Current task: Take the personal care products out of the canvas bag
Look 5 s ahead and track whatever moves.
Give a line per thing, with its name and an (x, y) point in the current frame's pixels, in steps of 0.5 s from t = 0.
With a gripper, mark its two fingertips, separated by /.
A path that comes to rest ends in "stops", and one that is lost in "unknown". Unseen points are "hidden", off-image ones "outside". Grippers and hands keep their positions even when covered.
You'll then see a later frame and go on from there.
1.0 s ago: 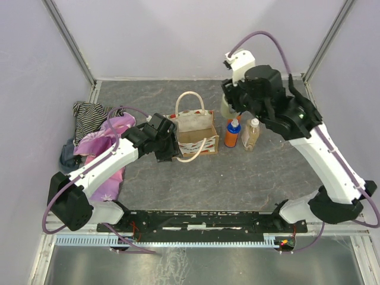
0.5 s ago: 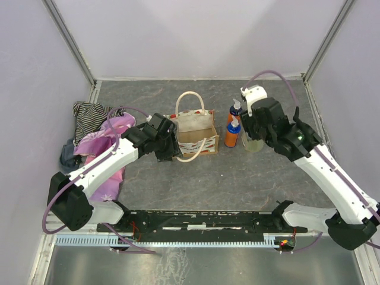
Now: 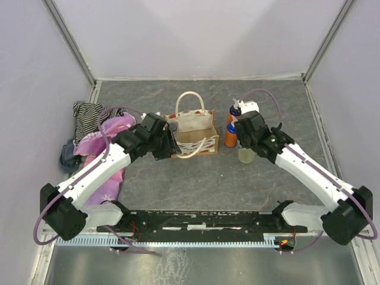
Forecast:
clear bottle with dark cap: (174, 135) (174, 135) (174, 135) (174, 135) (174, 135) (174, 135) (175, 134) (180, 132) (207, 108) (267, 119) (275, 140)
robot's left gripper: (171, 155)/(181, 152) (170, 153)/(180, 149) (164, 149)/(174, 144) (154, 152)/(166, 146) (149, 154)/(161, 147) (149, 154)/(162, 147) (150, 154)/(163, 147) (151, 154)/(163, 147) (154, 153)/(167, 147) (161, 144)/(174, 138) (169, 144)/(176, 142)
robot's right gripper: (241, 139)/(252, 136) (235, 137)/(250, 135) (228, 126)/(246, 123) (184, 116)/(200, 110) (168, 126)/(182, 120) (169, 132)/(183, 126) (174, 134)/(185, 129) (179, 133)/(189, 128) (203, 104)/(215, 99) (260, 113)/(274, 109) (267, 139)/(280, 136)

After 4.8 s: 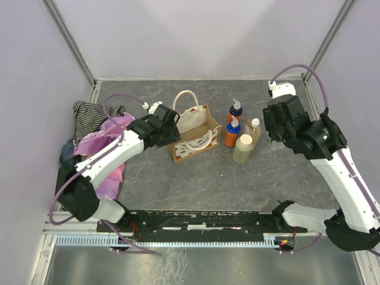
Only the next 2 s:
clear bottle with dark cap: (278, 136) (267, 149) (263, 153) stops
canvas bag with rope handles: (192, 132) (185, 134) (182, 136) stops
robot's left gripper: (166, 142)/(178, 138) (165, 142)/(165, 142) (157, 147)/(162, 145) (151, 148)/(159, 144) (143, 129)/(154, 124)
robot's right gripper: (270, 129)/(284, 126) (259, 146)/(271, 145) (253, 148)/(265, 148) (251, 141)/(271, 142) (245, 110)/(266, 110)

